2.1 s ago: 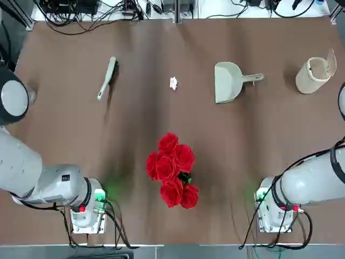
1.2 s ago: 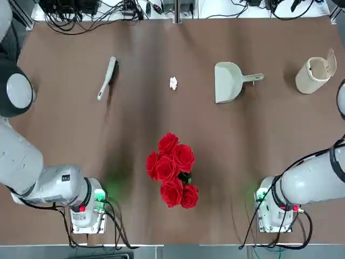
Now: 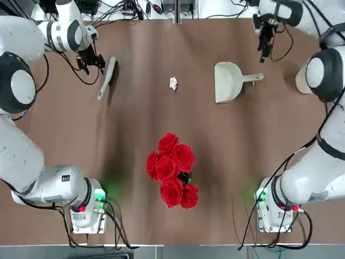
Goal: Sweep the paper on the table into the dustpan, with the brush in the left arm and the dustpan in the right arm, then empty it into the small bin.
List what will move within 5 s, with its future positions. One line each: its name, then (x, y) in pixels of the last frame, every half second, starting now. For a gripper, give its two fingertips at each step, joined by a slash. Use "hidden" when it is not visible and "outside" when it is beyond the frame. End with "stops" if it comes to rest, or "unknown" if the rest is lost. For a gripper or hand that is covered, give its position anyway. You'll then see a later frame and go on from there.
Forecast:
pale green hand brush: (109, 77) (109, 77) (109, 77) (108, 76) (106, 72) (114, 62) (136, 63) (152, 73) (161, 83) (168, 91) (174, 94)
pale green dustpan: (233, 82) (233, 82) (233, 82) (233, 82) (233, 82) (233, 82) (233, 82) (230, 83) (226, 85) (220, 86) (211, 85)
left gripper: (88, 74)/(103, 73) (94, 89)/(107, 88) (96, 95)/(106, 95) (98, 96)/(104, 97) (100, 91)/(104, 92) (106, 83)/(111, 84) (128, 86)/(132, 87) (143, 95)/(148, 96) (151, 105)/(155, 106) (157, 112)/(162, 113) (165, 115)/(169, 116)
right gripper: (261, 62)/(259, 50) (259, 75)/(256, 63) (258, 81)/(255, 70) (257, 84)/(254, 75) (254, 84)/(252, 77) (253, 84)/(252, 77) (253, 83)/(252, 77) (250, 83)/(250, 77) (246, 83)/(245, 77) (240, 83)/(239, 77) (230, 84)/(230, 78)

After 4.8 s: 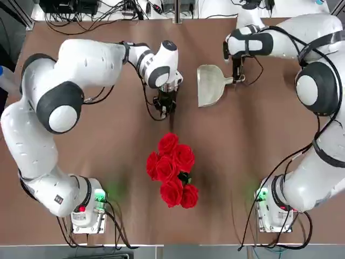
pale green hand brush: (172, 95) (177, 93) (181, 92) (183, 92) (182, 91) (186, 89) (191, 89) (192, 90) (176, 66) (144, 47) (112, 46)
pale green dustpan: (215, 85) (206, 85) (200, 85) (198, 85) (198, 85) (199, 86) (199, 86) (204, 80) (202, 75) (203, 65) (211, 55)
crumpled white paper: hidden hidden hidden hidden hidden hidden hidden (202, 75) (199, 70) (201, 59) (210, 48)
left gripper: (162, 115)/(167, 117) (169, 114)/(173, 115) (173, 112)/(178, 114) (175, 113)/(179, 114) (175, 112)/(179, 113) (180, 110)/(184, 111) (185, 110)/(189, 111) (185, 112)/(189, 113) (170, 91)/(174, 92) (139, 72)/(144, 73) (107, 66)/(111, 68)
right gripper: (234, 83)/(234, 77) (224, 85)/(224, 79) (218, 86)/(218, 80) (217, 86)/(217, 80) (217, 87)/(217, 80) (218, 88)/(218, 81) (218, 89)/(218, 81) (222, 84)/(222, 78) (222, 80)/(223, 74) (223, 73)/(225, 67) (229, 67)/(231, 61)

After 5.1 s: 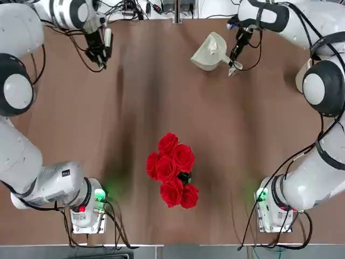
pale green hand brush: (106, 49) (96, 57) (99, 70) stops
pale green dustpan: (213, 53) (227, 43) (245, 24) (261, 18) (274, 28) (286, 27) (298, 27) (302, 29) (306, 33) (307, 38) (308, 43)
crumpled white paper: (213, 46) (230, 37) hidden hidden hidden hidden hidden hidden (317, 41) (318, 47) (319, 53)
left gripper: (101, 67)/(105, 68) (88, 74)/(93, 76) (91, 87)/(95, 88) (91, 89)/(95, 90) (89, 89)/(97, 90) (83, 74)/(97, 74) (69, 46)/(87, 45) (66, 36)/(85, 32) (68, 24)/(87, 21) outside outside
right gripper: (230, 65)/(232, 59) (239, 57)/(241, 52) (248, 39)/(251, 36) (251, 29)/(254, 26) (256, 32)/(258, 27) (264, 25)/(266, 21) (278, 21)/(280, 16) (285, 16)/(287, 11) (292, 20)/(294, 15) (294, 26)/(296, 19) (296, 32)/(298, 24)

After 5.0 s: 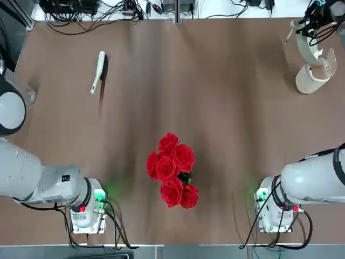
pale green dustpan: (308, 43) (309, 46) (307, 46) (308, 43) (308, 39) (310, 37) (309, 36) (311, 38) (315, 40) (315, 39) (316, 42)
crumpled white paper: (319, 53) (320, 56) (319, 57) (319, 57) (319, 53) (321, 52) (319, 51) (320, 53) (323, 55) (323, 56) (322, 59)
right gripper: (296, 32)/(298, 24) (298, 36)/(300, 26) (300, 37)/(301, 28) (302, 38)/(305, 29) (305, 32)/(307, 23) (309, 30)/(313, 21) (310, 31)/(314, 21) (313, 34)/(318, 24) (318, 35)/(323, 26) (319, 33)/(324, 24) (320, 34)/(325, 25)

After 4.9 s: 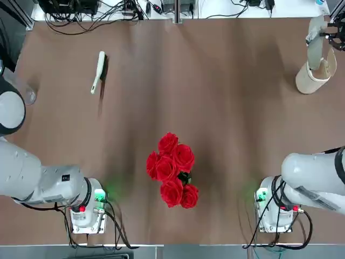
pale green dustpan: (315, 42) (316, 44) (318, 37) (300, 20) (261, 20) (245, 42) (251, 58) (254, 69) (254, 73) (254, 76) (250, 80)
right gripper: (320, 35)/(325, 25) (321, 34)/(327, 25) (319, 32)/(323, 22) (296, 21)/(299, 15) (269, 30)/(267, 24) (263, 50)/(263, 44) (272, 56)/(272, 50) (277, 61)/(275, 56) (275, 66)/(274, 62) (274, 73)/(273, 68) (271, 78)/(270, 73)

